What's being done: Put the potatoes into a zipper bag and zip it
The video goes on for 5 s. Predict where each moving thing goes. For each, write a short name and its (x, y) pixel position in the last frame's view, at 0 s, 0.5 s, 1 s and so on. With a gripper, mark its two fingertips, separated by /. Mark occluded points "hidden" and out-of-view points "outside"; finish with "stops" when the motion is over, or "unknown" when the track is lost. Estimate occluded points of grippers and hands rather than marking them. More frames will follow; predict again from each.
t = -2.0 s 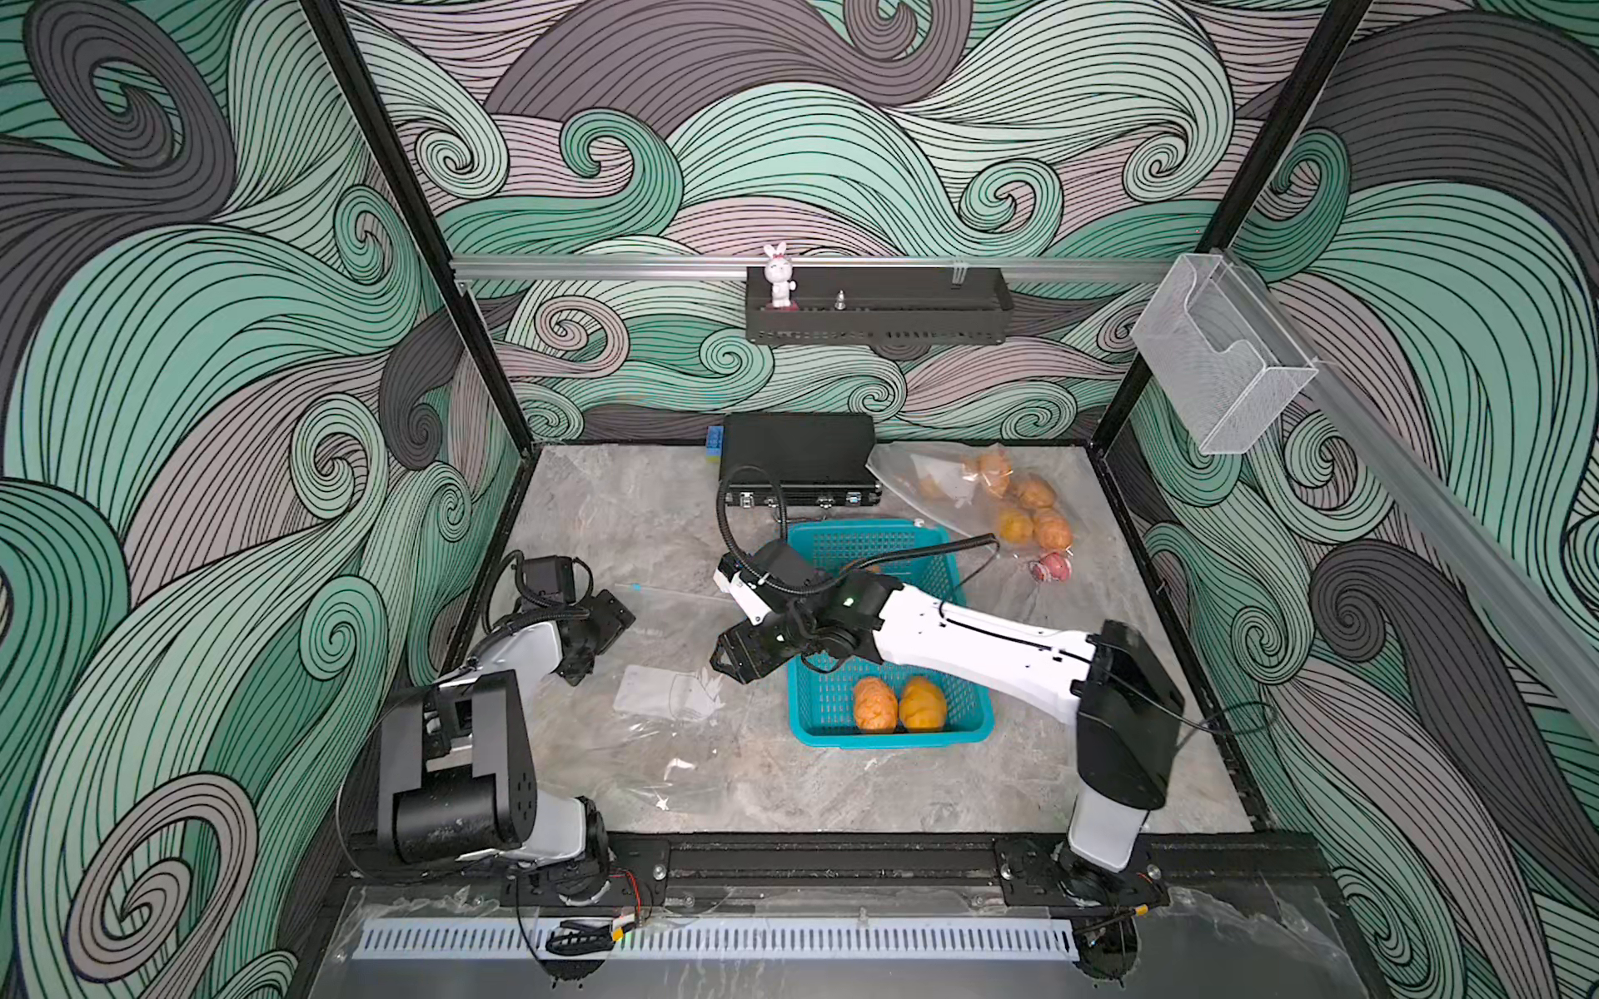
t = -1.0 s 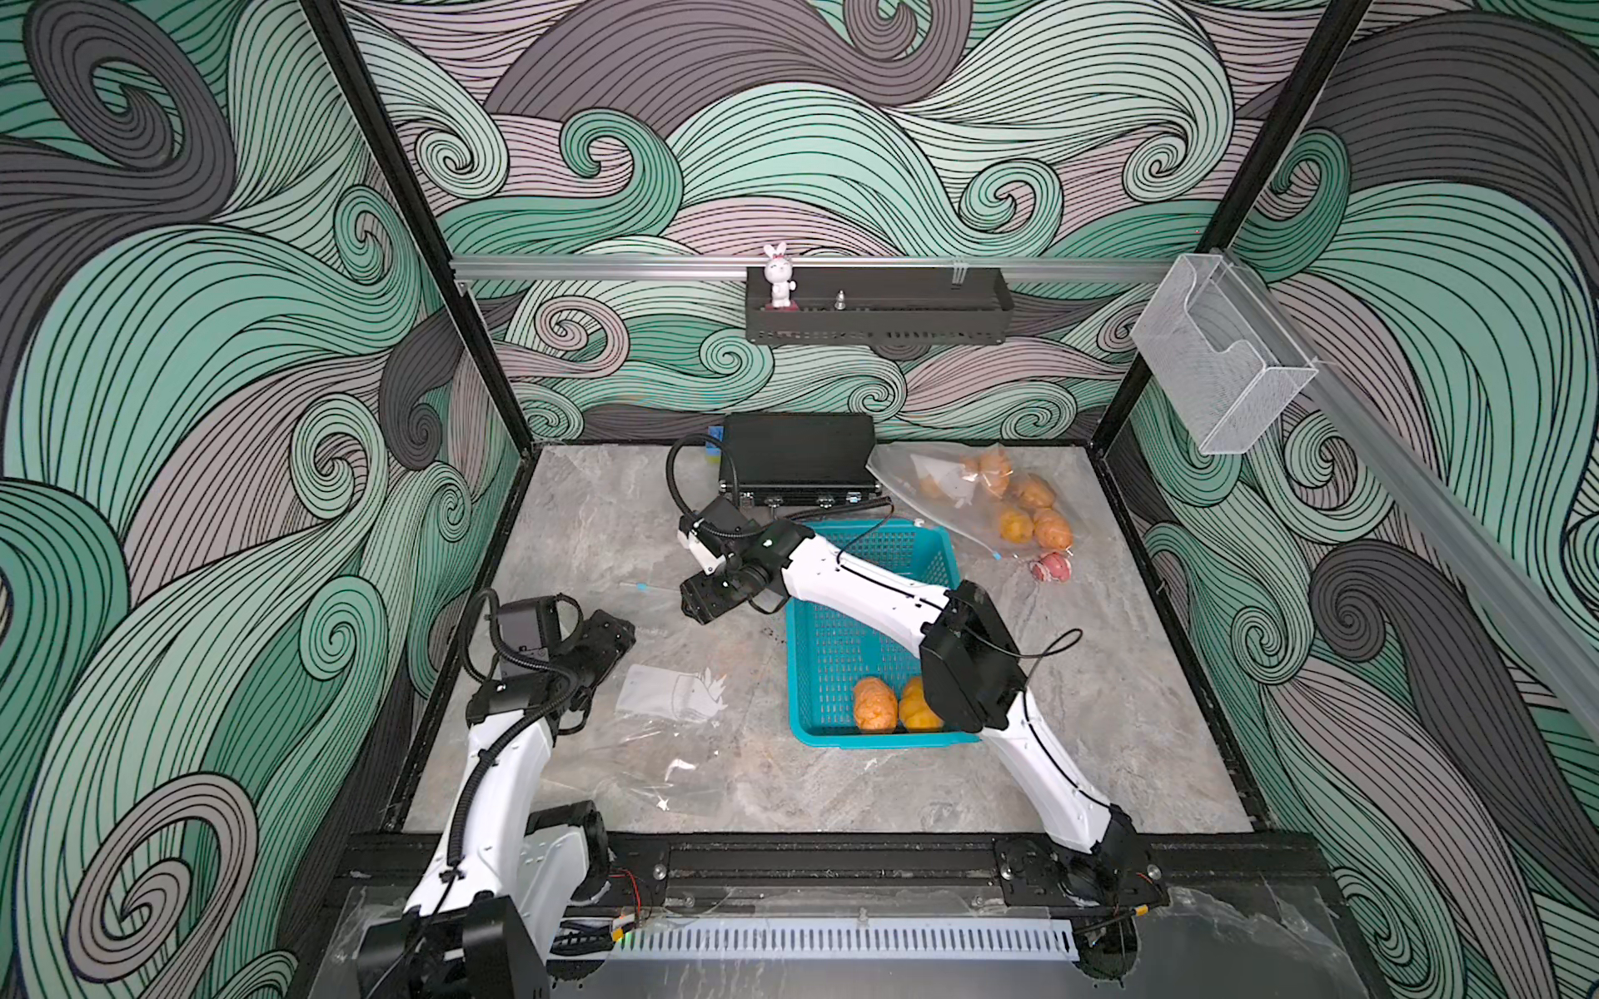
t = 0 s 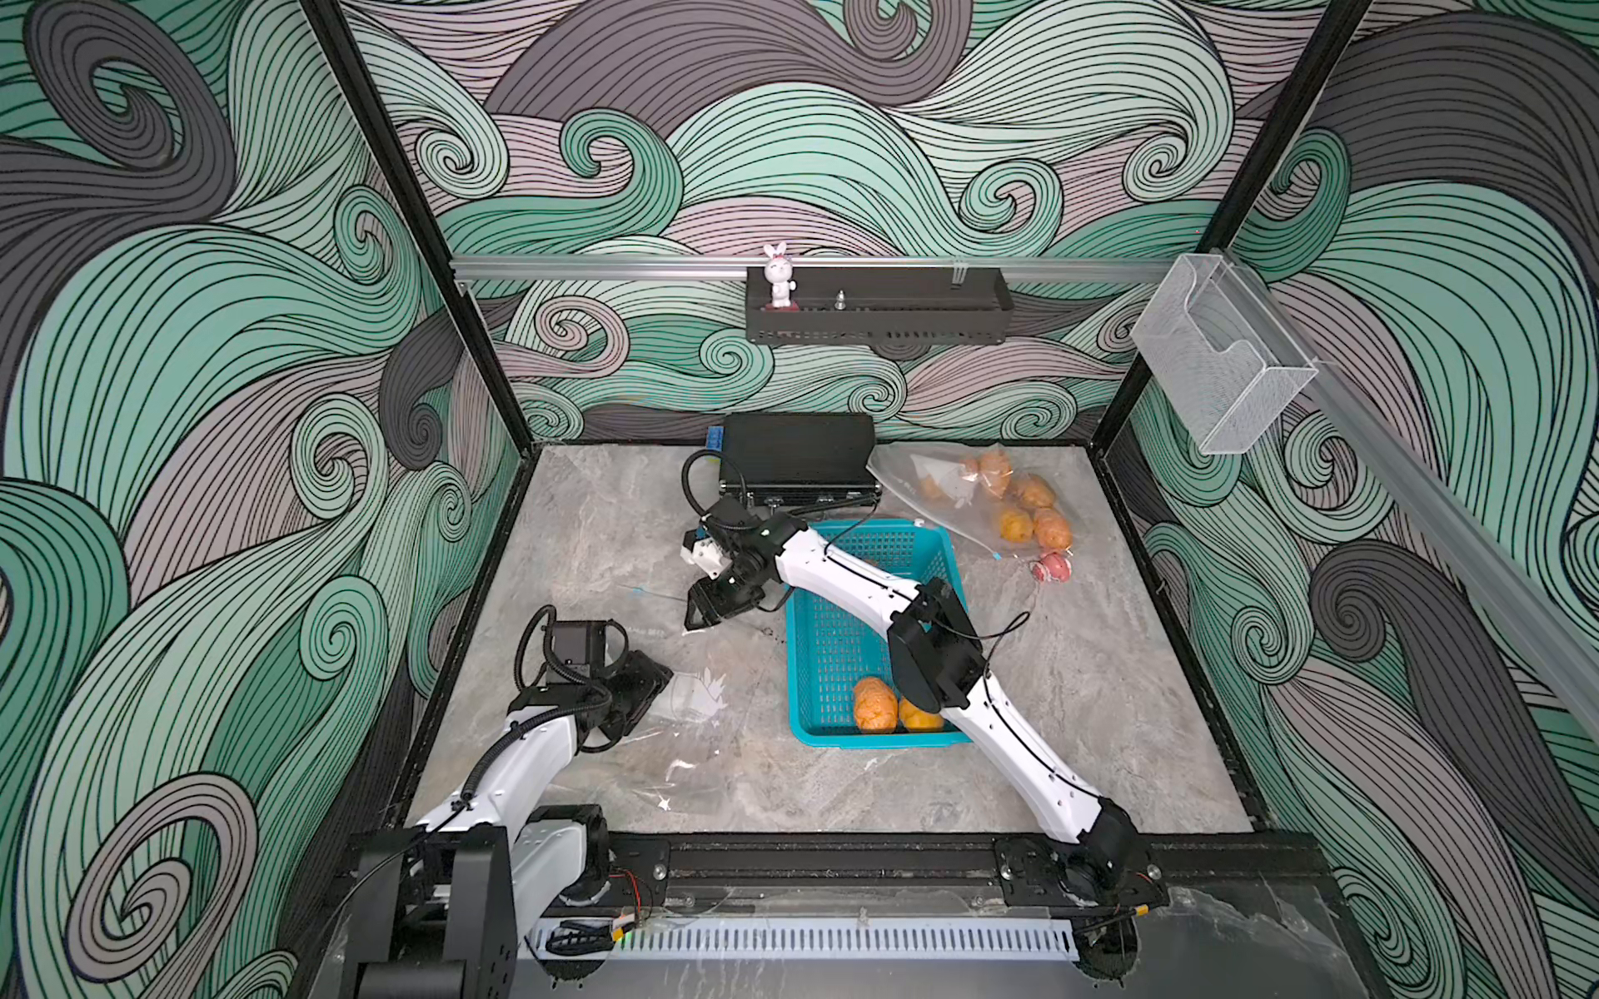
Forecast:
clear zipper bag: (675, 694) (677, 694) (680, 694) (680, 691) (680, 718) (683, 743) (695, 724) stops
robot's left gripper: (648, 703)/(669, 675) (650, 698)/(670, 672) (648, 700)/(669, 674) (644, 709)/(666, 682) (568, 587)/(618, 566) (629, 631)/(682, 638) (657, 661)/(704, 691) (652, 649)/(694, 679) (670, 660)/(708, 690) (675, 671)/(710, 701) (683, 675)/(716, 703)
robot's right gripper: (691, 623)/(715, 613) (685, 632)/(699, 627) (690, 635)/(698, 632) (698, 628)/(699, 628) (724, 642)/(724, 641) (761, 705)/(761, 704) (742, 665)/(742, 664) (756, 639)/(756, 638) (759, 649)/(758, 648) stops

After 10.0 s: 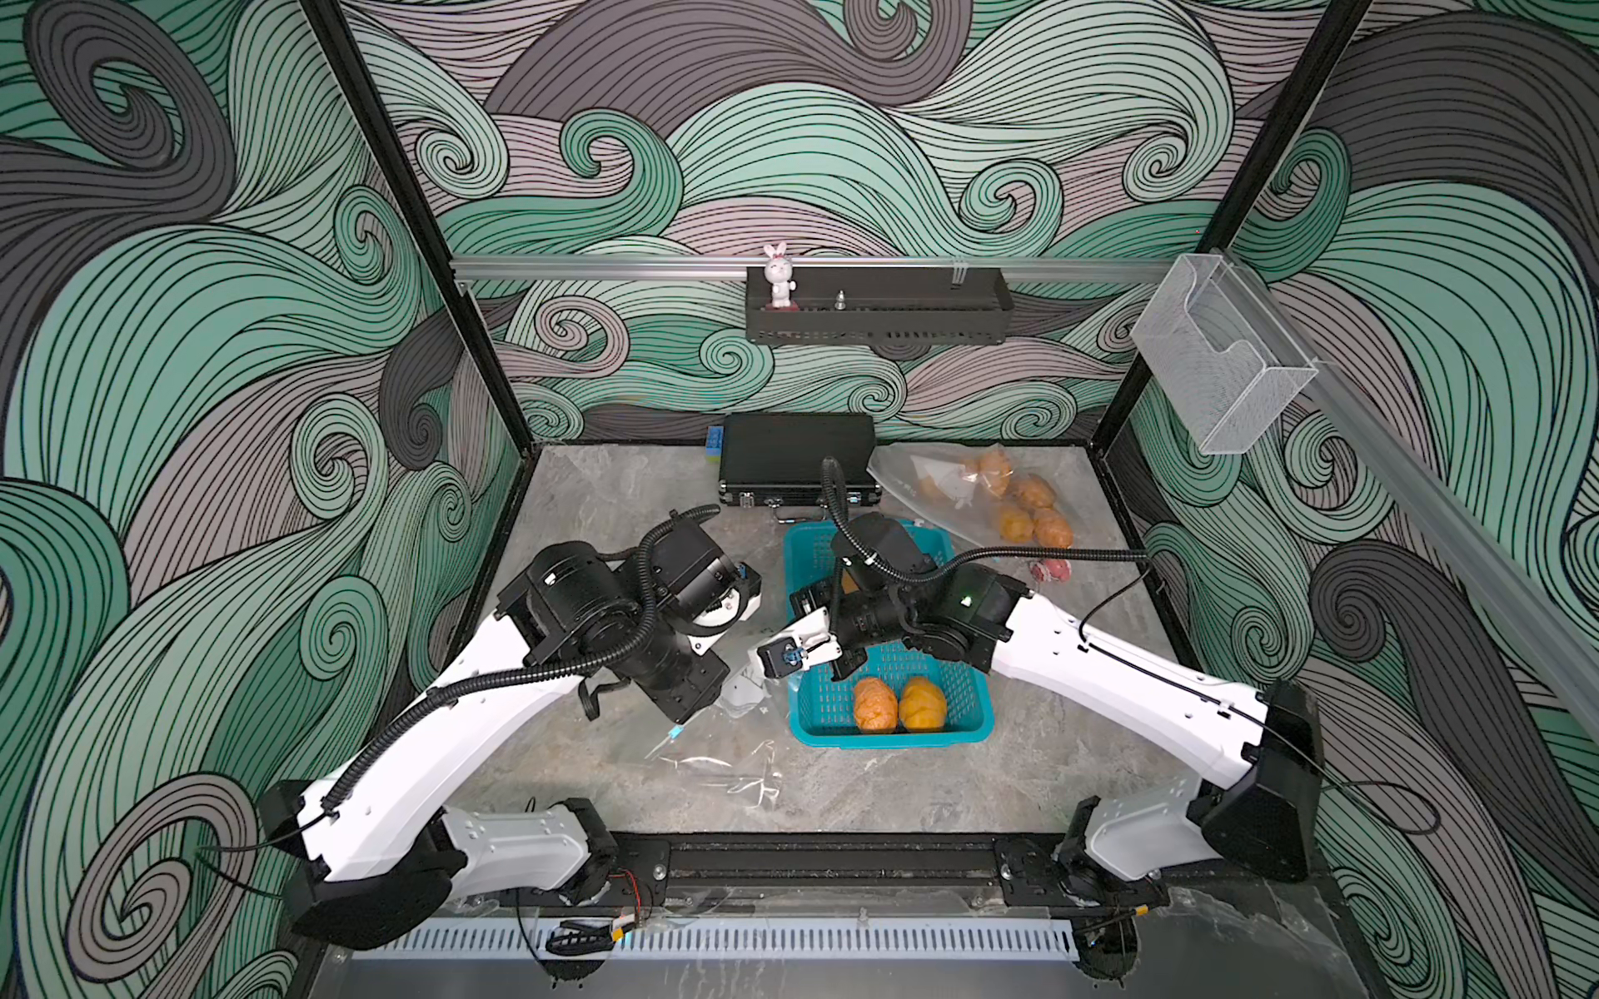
clear zipper bag: (707, 714) (708, 714) (709, 714) (709, 714) (709, 714) (714, 714) (724, 710) (725, 699) (721, 689) (715, 679) (707, 660)
robot's left gripper: (686, 672)/(713, 698) (690, 676)/(716, 703) (695, 677)/(717, 700) (691, 677)/(712, 699) (693, 677)/(714, 698) (693, 676)/(714, 697) (695, 675)/(718, 699) (696, 673)/(722, 698) (688, 666)/(716, 692) (684, 658)/(714, 682) (698, 663)/(701, 665)

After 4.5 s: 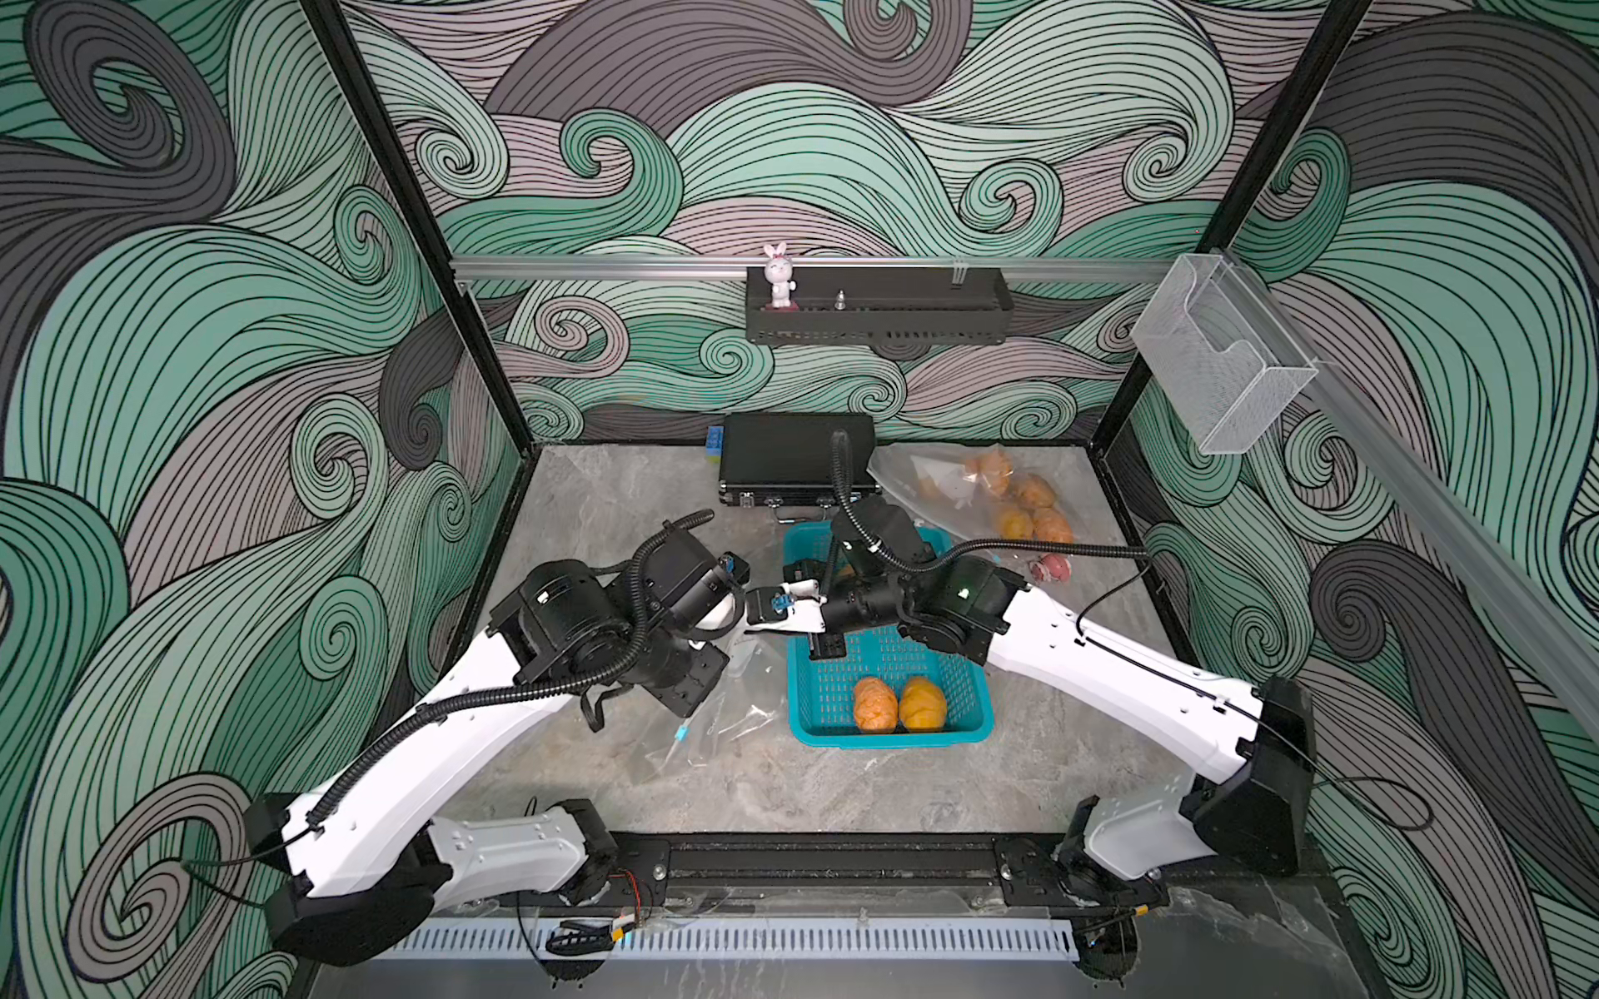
clear zipper bag: (715, 679) (707, 660) (698, 640) (693, 627) (701, 641) (701, 659) (699, 675) (698, 680) (677, 647) (670, 594) (700, 612)
robot's left gripper: (684, 658)/(714, 682) (698, 663)/(701, 665) (666, 609)/(669, 611) (691, 626)/(693, 628) (701, 637)/(704, 639) (704, 641)/(706, 643) (704, 641)/(706, 643) (693, 631)/(696, 633) (665, 593)/(667, 595) (662, 572)/(664, 574) (694, 611)/(696, 612)
robot's right gripper: (747, 625)/(747, 624) (746, 629)/(746, 627) (775, 666)/(772, 575) (752, 672)/(745, 594) (738, 685)/(721, 610) (743, 702)/(719, 636) (749, 721)/(722, 658) (752, 730)/(723, 671) (766, 747)/(736, 678) (811, 582)/(849, 546) (842, 589)/(885, 595)

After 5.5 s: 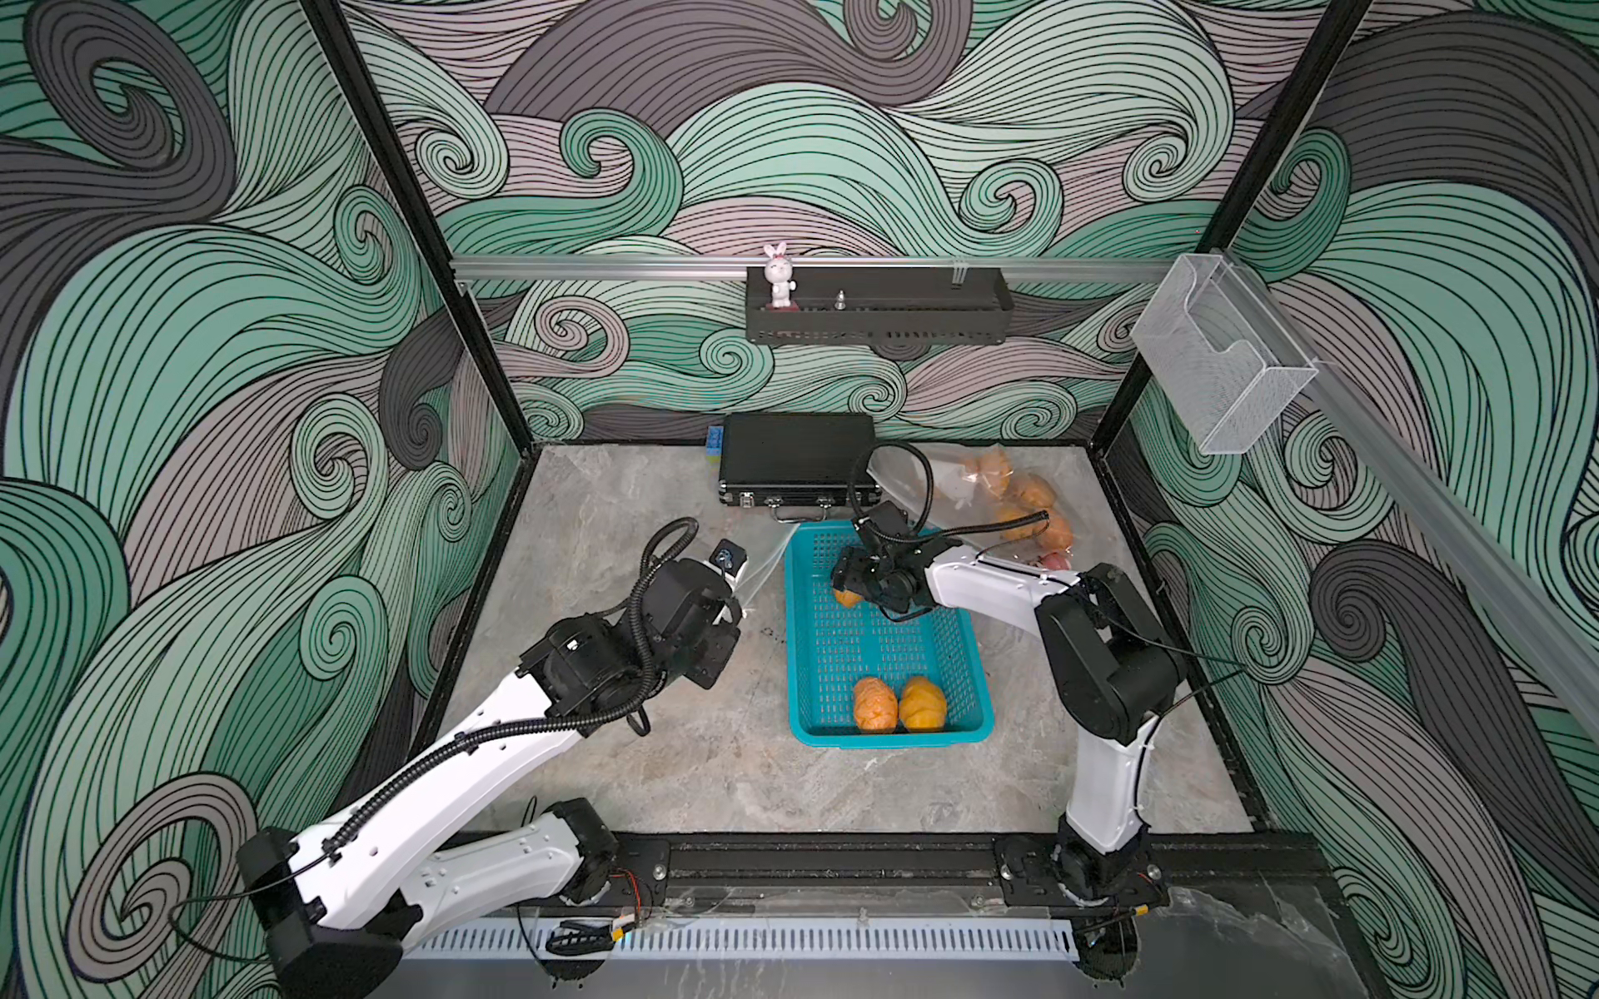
clear zipper bag: (707, 612) (720, 612) (737, 612) (729, 624) (728, 624) (726, 624) (725, 626) (725, 630) (725, 633) (728, 639) (733, 650)
orange potato: (852, 584) (857, 582) (877, 554) (805, 557) (799, 571) (793, 586) (789, 604) (787, 622) (787, 617) (783, 602) (778, 615)
robot's left gripper: (711, 620)/(714, 621) (725, 629)/(727, 631) (738, 636)/(740, 637) (756, 633)/(759, 635) (764, 631)/(766, 633) (766, 623)/(768, 624) (755, 624)/(758, 625) stops
robot's right gripper: (838, 574)/(880, 591) (847, 576)/(874, 587) (855, 565)/(881, 568) (781, 576)/(803, 565) (769, 574)/(793, 557) (773, 602)/(795, 576) (768, 634)/(784, 597) (768, 655)/(783, 606) (768, 630)/(785, 587) (766, 623)/(784, 584) (785, 641)/(806, 576)

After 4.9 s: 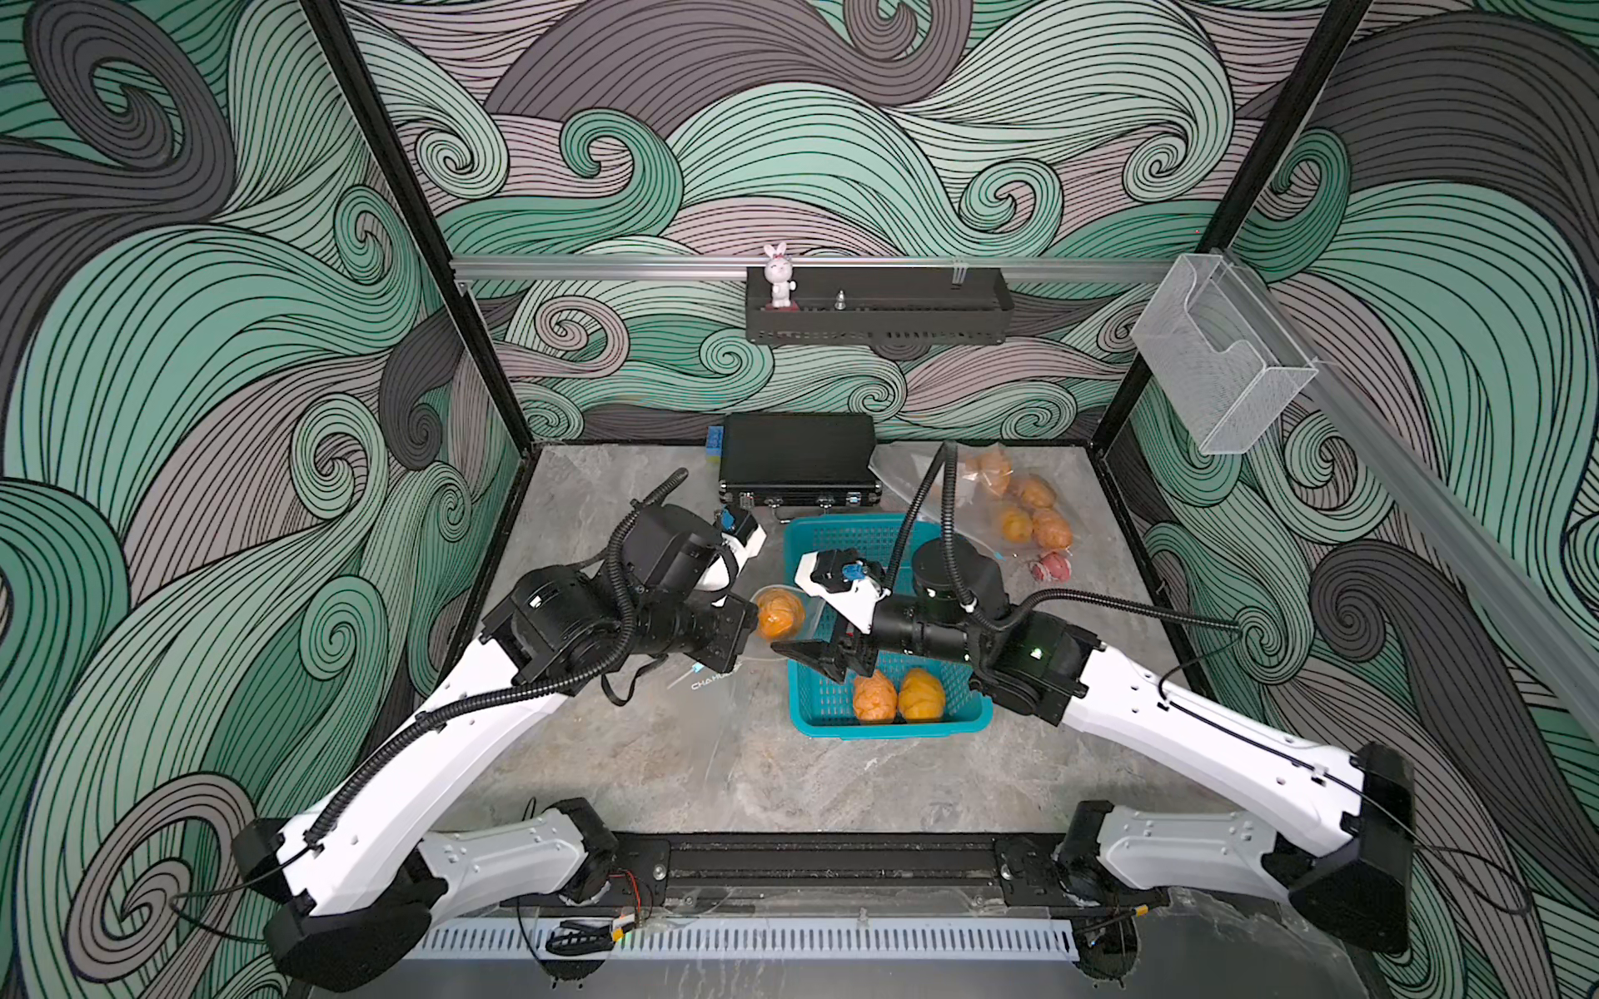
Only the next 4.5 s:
clear zipper bag: (732, 647) (739, 663) (740, 676) (736, 688) (732, 699) (727, 654) (687, 607) (695, 616) stops
orange potato: (780, 614) (772, 620) (770, 620) (771, 617) (772, 614) (744, 599) hidden hidden hidden hidden
robot's left gripper: (750, 624)/(753, 625) (739, 625)/(741, 626) (733, 632)/(735, 634) (726, 626)/(729, 628) (702, 624)/(704, 626) (675, 586)/(678, 587) (671, 595)/(674, 596) (694, 619)/(697, 620) stops
robot's right gripper: (776, 640)/(798, 577) (810, 697)/(806, 650) (783, 678)/(778, 643) (768, 660)/(765, 651) (755, 618)/(755, 617) (770, 675)/(755, 626) (844, 579)/(876, 549) (871, 676)/(908, 665) (854, 696)/(896, 685) (851, 701)/(884, 692)

